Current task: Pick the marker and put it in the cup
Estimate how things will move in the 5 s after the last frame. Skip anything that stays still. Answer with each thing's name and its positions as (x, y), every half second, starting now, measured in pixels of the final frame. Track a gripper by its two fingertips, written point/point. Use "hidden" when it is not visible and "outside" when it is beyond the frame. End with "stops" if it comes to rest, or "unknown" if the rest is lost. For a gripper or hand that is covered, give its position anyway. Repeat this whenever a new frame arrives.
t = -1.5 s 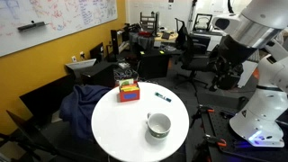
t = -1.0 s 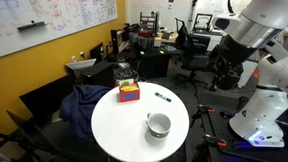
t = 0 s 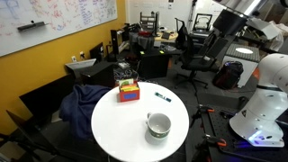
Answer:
gripper: (199, 55)/(200, 64) (194, 52)/(193, 53) (188, 53)/(186, 51) (177, 56)/(172, 54) (172, 61)/(166, 61) (171, 67)/(163, 68) (168, 70)/(160, 71) (164, 70)/(157, 72) (164, 71)/(157, 73) (166, 76)/(158, 78) (167, 81)/(160, 84)

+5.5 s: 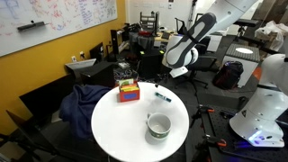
green marker: (163, 97) (163, 97) (163, 97) (163, 97) (163, 98) (163, 97) (164, 92) (166, 88) (164, 80) (161, 76) (159, 79)
gripper: (165, 83)/(157, 86) (163, 85)/(155, 89) (162, 88)/(154, 93) (162, 90)/(155, 95) (160, 93)/(157, 96) (159, 94)/(158, 95) (159, 91)/(158, 92) (162, 84)/(160, 85) (161, 76)/(159, 77) (157, 71)/(155, 72) (155, 73)/(153, 75)

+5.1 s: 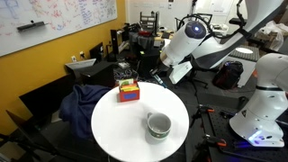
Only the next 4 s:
green marker: (158, 79) (158, 83) (157, 86) (157, 93) (155, 97) (153, 101) (151, 105) (152, 112) (153, 122)
gripper: (154, 74)/(152, 76) (153, 78)/(151, 81) (152, 81)/(150, 83) (152, 88)/(150, 91) (150, 92)/(148, 95) (147, 94)/(145, 97) (146, 99)/(144, 102) (147, 105)/(145, 108) (151, 106)/(148, 113)

